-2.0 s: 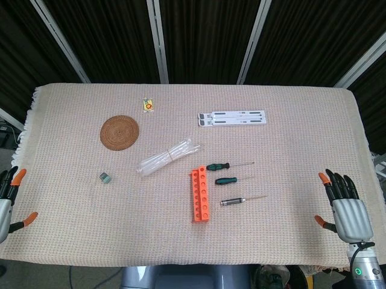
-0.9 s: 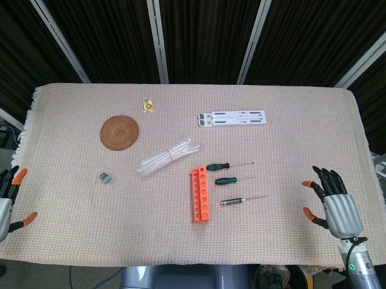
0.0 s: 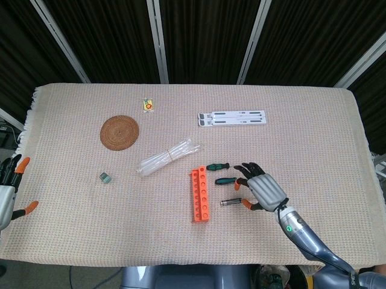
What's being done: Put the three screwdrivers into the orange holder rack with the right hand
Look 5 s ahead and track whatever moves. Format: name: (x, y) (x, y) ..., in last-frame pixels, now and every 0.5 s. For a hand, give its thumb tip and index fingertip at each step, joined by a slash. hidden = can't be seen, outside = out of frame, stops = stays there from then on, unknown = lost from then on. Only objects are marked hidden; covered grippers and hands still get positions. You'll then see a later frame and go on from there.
black and silver screwdriver: (239, 200) (239, 200) (239, 200) (239, 200) (239, 200) (239, 200) (239, 195) (235, 194) (224, 199) (212, 207) (207, 209)
left robot hand: (37, 202)/(29, 158) (38, 199)/(29, 155) (36, 200)/(27, 156) (36, 200)/(27, 157) (36, 200)/(27, 157) (35, 201)/(25, 157) (33, 201)/(23, 157) (33, 200)/(23, 156) (38, 206)/(31, 162) (43, 215)/(38, 171) (43, 216)/(37, 171)
right robot hand: (242, 200)/(236, 190) (238, 202)/(231, 192) (226, 204)/(220, 196) (226, 204)/(220, 197) (226, 205)/(220, 199) (226, 205)/(222, 200) (228, 202)/(224, 197) (229, 197)/(225, 191) (224, 200)/(220, 192) (215, 208)/(211, 200) (211, 211)/(206, 203)

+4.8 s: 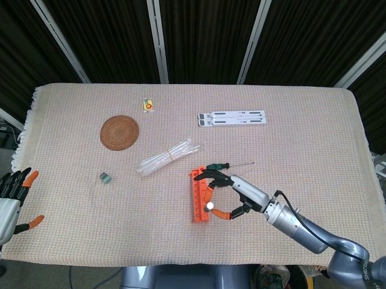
black and silver screwdriver: (208, 208) (206, 210) (208, 210) (208, 210) (205, 212) (203, 214) (203, 214) (203, 213) (201, 214) (201, 215) (204, 215)
right robot hand: (212, 210)/(207, 202) (209, 213)/(204, 205) (211, 212)/(206, 204) (211, 211)/(207, 204) (208, 214)/(204, 206) (205, 216)/(201, 208) (204, 217)/(201, 209) (204, 216)/(200, 207) (202, 217)/(197, 210) stops

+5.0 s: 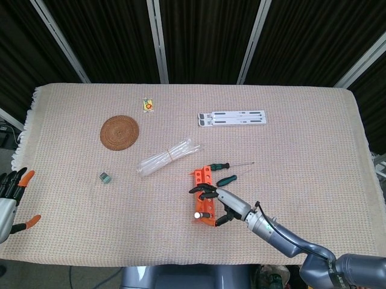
black and silver screwdriver: (204, 215) (205, 215) (201, 219) (198, 221) stops
left robot hand: (40, 216)/(34, 171) (40, 216)/(34, 171) (40, 216)/(34, 171) (40, 215)/(33, 171) (41, 214)/(34, 169) (43, 210)/(37, 166) stops
right robot hand: (201, 219)/(198, 210) (201, 219)/(198, 210) (201, 221)/(197, 210) (203, 218)/(195, 202) (213, 201)/(205, 183) (230, 179)/(220, 164) (228, 175)/(218, 163) (227, 179)/(217, 168) (225, 184)/(217, 174) (225, 187)/(218, 178) (225, 188)/(219, 181)

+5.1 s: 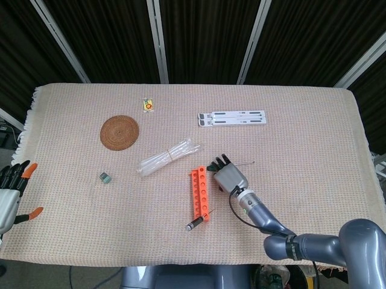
teal-handled screwdriver: (231, 181) (229, 183) (222, 186) (211, 189) (206, 193) (206, 192) (206, 192) (206, 194) (205, 196) (204, 195) (202, 195)
right robot hand: (226, 188)/(219, 181) (225, 189)/(220, 182) (218, 191)/(216, 181) (212, 193)/(208, 182) (208, 197)/(203, 186) (207, 195)/(203, 185) (208, 194)/(203, 184) (207, 197)/(202, 187) (206, 199)/(201, 189) (206, 199)/(201, 184) (213, 200)/(201, 164)

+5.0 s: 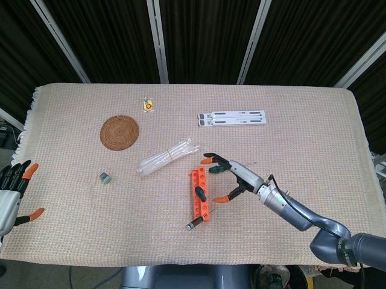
green and black screwdriver: (227, 167) (227, 167) (227, 167) (227, 167) (227, 167) (227, 168) (226, 168) (225, 167) (221, 167) (214, 168) (206, 166)
right robot hand: (213, 200)/(201, 163) (226, 172)/(217, 156) (224, 163)/(212, 149) (223, 165)/(212, 154) (222, 168)/(213, 158) (222, 170)/(215, 163) (223, 171)/(218, 165) (223, 171)/(219, 164) (219, 171)/(217, 162) (211, 173)/(211, 160) (203, 169)/(204, 155)

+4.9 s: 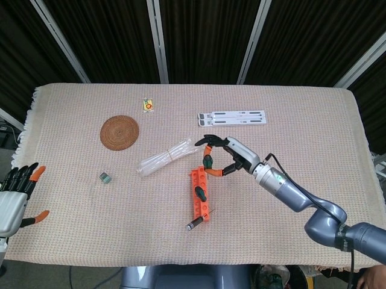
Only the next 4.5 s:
green and black screwdriver: (208, 166) (200, 163) (200, 161) (201, 163) (202, 166) (201, 172) (201, 173) (195, 176) stops
left robot hand: (49, 211)/(45, 166) (48, 212)/(43, 167) (46, 213)/(42, 167) (46, 213)/(42, 168) (46, 213)/(42, 168) (47, 213)/(42, 169) (48, 213)/(43, 169) (48, 213)/(43, 169) (46, 213)/(41, 168) (44, 210)/(37, 166)
right robot hand: (205, 170)/(206, 156) (197, 167)/(198, 153) (197, 166)/(198, 151) (198, 168)/(199, 153) (199, 170)/(200, 156) (198, 176)/(198, 163) (198, 178)/(197, 165) (197, 178)/(192, 166) (202, 169)/(195, 154) (235, 153)/(227, 135)

